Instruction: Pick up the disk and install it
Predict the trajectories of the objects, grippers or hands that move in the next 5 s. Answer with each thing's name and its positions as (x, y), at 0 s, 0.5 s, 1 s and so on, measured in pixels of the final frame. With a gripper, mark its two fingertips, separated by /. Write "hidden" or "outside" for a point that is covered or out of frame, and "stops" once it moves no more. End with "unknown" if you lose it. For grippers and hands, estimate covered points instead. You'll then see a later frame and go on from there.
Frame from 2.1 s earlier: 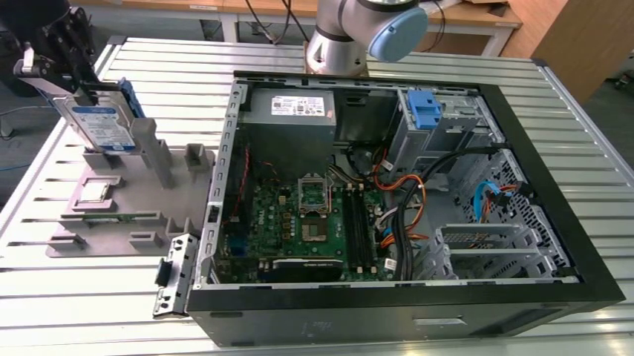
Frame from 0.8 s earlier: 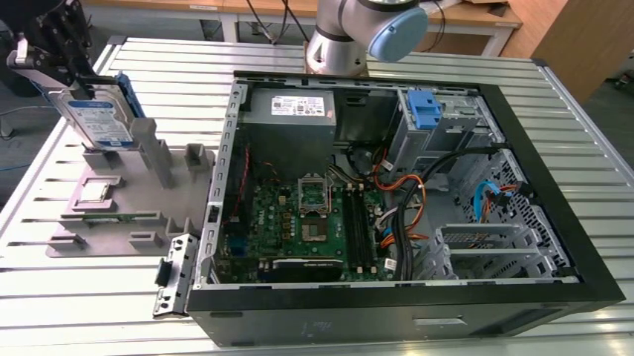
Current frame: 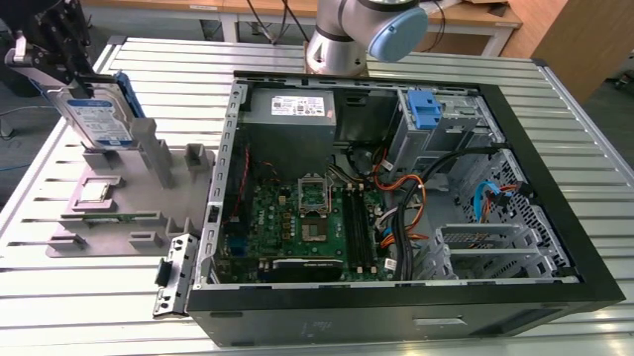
hard disk in blue caddy: (102, 118) (100, 114) (98, 111) (97, 108) (96, 106) (93, 101) (90, 95) (87, 89) (84, 84) (80, 78) (77, 73)
gripper: (91, 84)/(85, 97) (88, 80)/(82, 92) (85, 75)/(79, 87) (85, 74)/(78, 87) (84, 72)/(77, 85) (81, 66)/(74, 79) (76, 59)/(69, 71) (72, 52)/(65, 65) (69, 45)/(61, 58) (65, 39)/(57, 52) (61, 32)/(53, 45)

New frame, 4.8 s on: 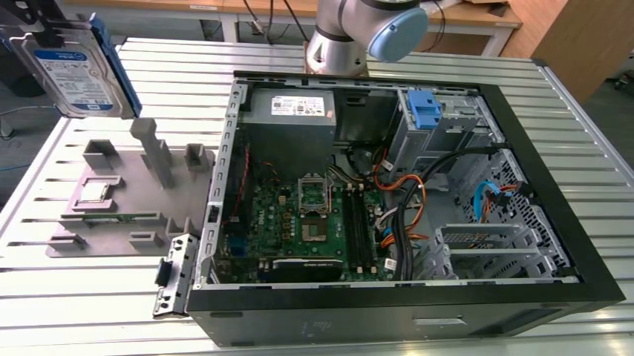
hard disk in blue caddy: (77, 74) (76, 72) (74, 69) (71, 63) (67, 55) (64, 50) (62, 46) (60, 44) (57, 37) (54, 30) (50, 23)
gripper: (63, 35)/(55, 48) (60, 30)/(51, 43) (59, 29)/(51, 42) (55, 22)/(46, 34) (49, 11)/(40, 23) (43, 1)/(34, 14) outside/(33, 12) outside/(31, 10) outside/(25, 0) outside outside

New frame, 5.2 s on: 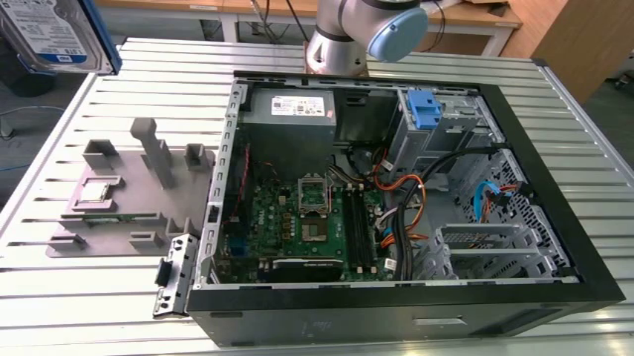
hard disk in blue caddy: (49, 20) (49, 18) (50, 16) (51, 15) (54, 14) (54, 14) (61, 14) (68, 15) (80, 15) (93, 15) (106, 16)

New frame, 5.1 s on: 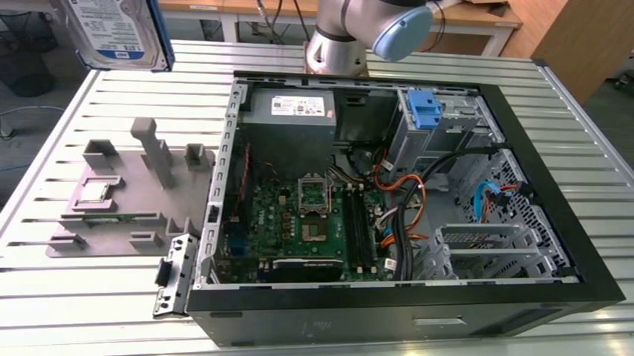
hard disk in blue caddy: (109, 16) (133, 17) (147, 17) (162, 17) (177, 18) (183, 18) (189, 18) (196, 19) (201, 19) (205, 19) (209, 19)

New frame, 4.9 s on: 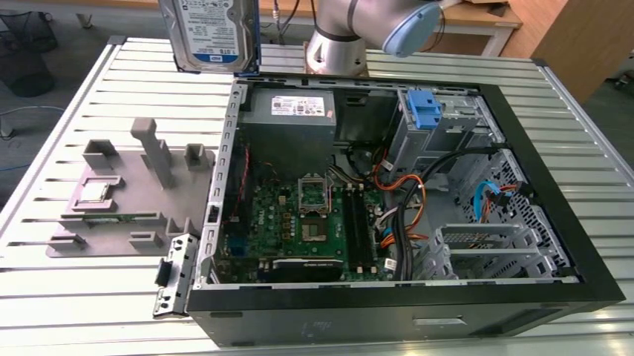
hard disk in blue caddy: (209, 19) (210, 19) (211, 19) (212, 19) (216, 19) (220, 20) stops

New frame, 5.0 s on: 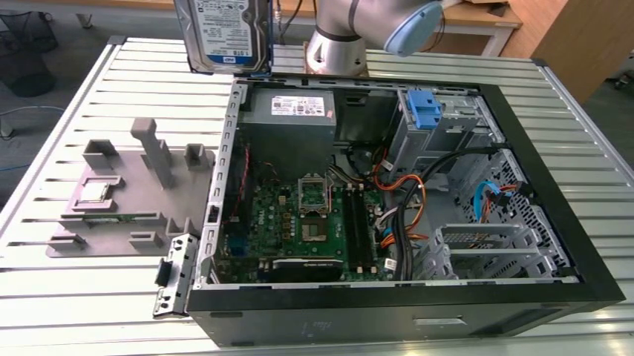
hard disk in blue caddy: (224, 20) (225, 20) (228, 20) (231, 21) (232, 21) (234, 21) (235, 21) (241, 21) (250, 22) (261, 22) (270, 22)

